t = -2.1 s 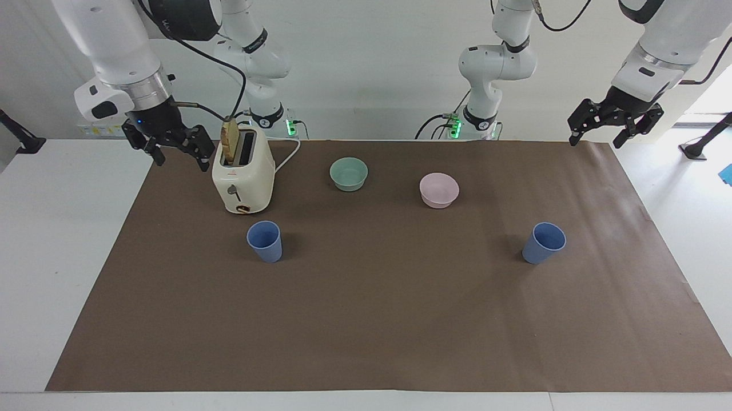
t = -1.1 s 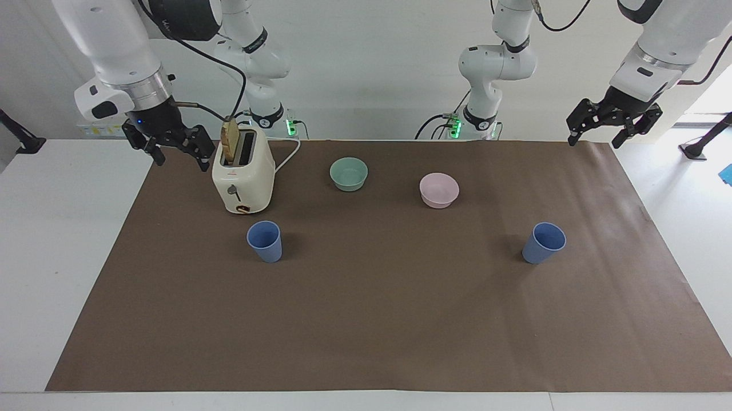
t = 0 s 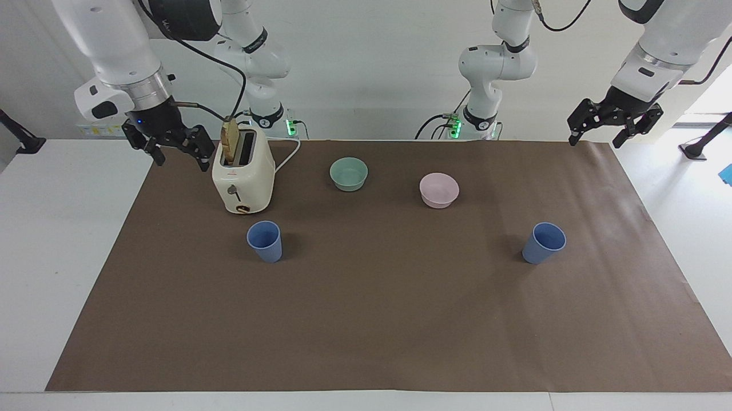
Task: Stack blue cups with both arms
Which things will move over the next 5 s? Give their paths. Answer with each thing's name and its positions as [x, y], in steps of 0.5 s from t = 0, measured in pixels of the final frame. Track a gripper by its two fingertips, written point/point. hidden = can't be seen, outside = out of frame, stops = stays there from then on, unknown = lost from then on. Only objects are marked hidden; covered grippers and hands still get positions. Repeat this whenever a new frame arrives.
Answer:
robot's left gripper: [575, 143]/[616, 144] [575, 143]/[616, 144] [575, 143]/[616, 144] [574, 143]/[616, 144] [570, 143]/[611, 145] [573, 144]/[614, 145] [573, 146]/[614, 148] [563, 173]/[602, 175] [565, 204]/[601, 205] [560, 237]/[594, 238] [548, 242]/[574, 242]

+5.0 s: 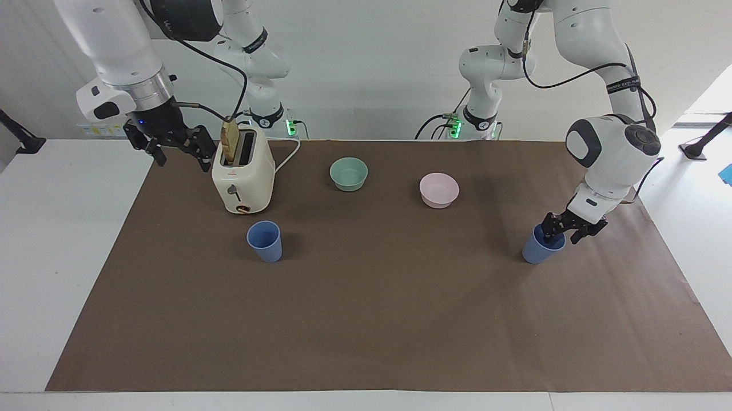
blue cup: [544, 243] [540, 241] [505, 236] [429, 227] stops
robot's left gripper: [549, 242]/[573, 243] [554, 242]/[556, 242] [519, 239]/[521, 239] [441, 230]/[443, 230] [438, 232]/[440, 233] [429, 231]/[454, 231] [469, 207]/[503, 207] [526, 178]/[563, 180] [553, 167]/[594, 170] [549, 165]/[589, 168] [547, 162]/[587, 164]
robot's right gripper: [164, 163]/[206, 169] [165, 163]/[206, 169] [165, 163]/[206, 169] [165, 163]/[206, 169] [165, 163]/[206, 169] [165, 163]/[206, 169] [177, 187]/[215, 192] [199, 221]/[234, 225] [211, 228]/[245, 231] [227, 239]/[259, 241] [248, 242]/[262, 242]

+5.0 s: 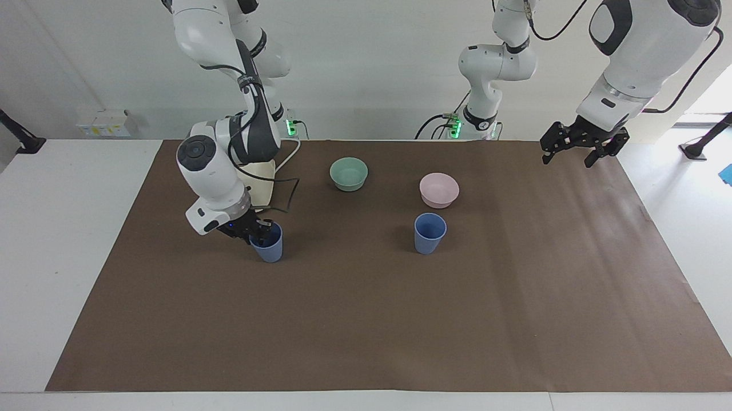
blue cup: [267, 241] [267, 240] [282, 236] [319, 227] [389, 209] [410, 211] [426, 210] [435, 209] [436, 218] [435, 221] [432, 227]
robot's right gripper: [250, 242]/[261, 242] [253, 241]/[255, 241] [267, 233]/[268, 233] [327, 222]/[328, 222] [370, 205]/[372, 205] [401, 212]/[402, 212] [415, 202]/[417, 202] [419, 211]/[420, 211] [419, 216]/[420, 216] [417, 220]/[419, 220] [405, 220]/[430, 218]

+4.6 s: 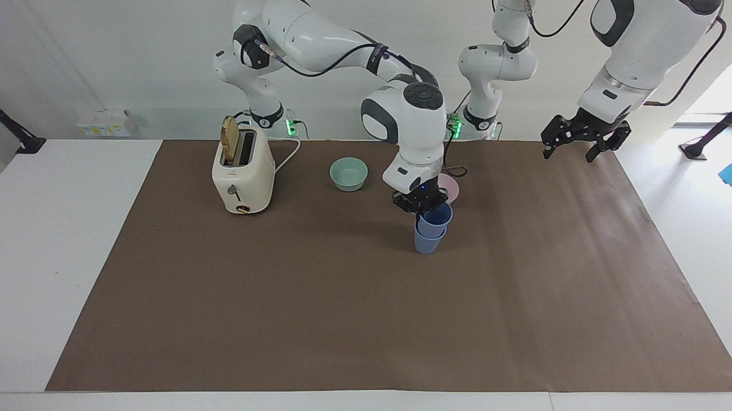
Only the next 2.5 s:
robot's right gripper: [416, 220]/[420, 220] [401, 219]/[432, 218] [362, 215]/[399, 215] [289, 199]/[330, 202] [237, 182]/[281, 186] [184, 173]/[229, 175]

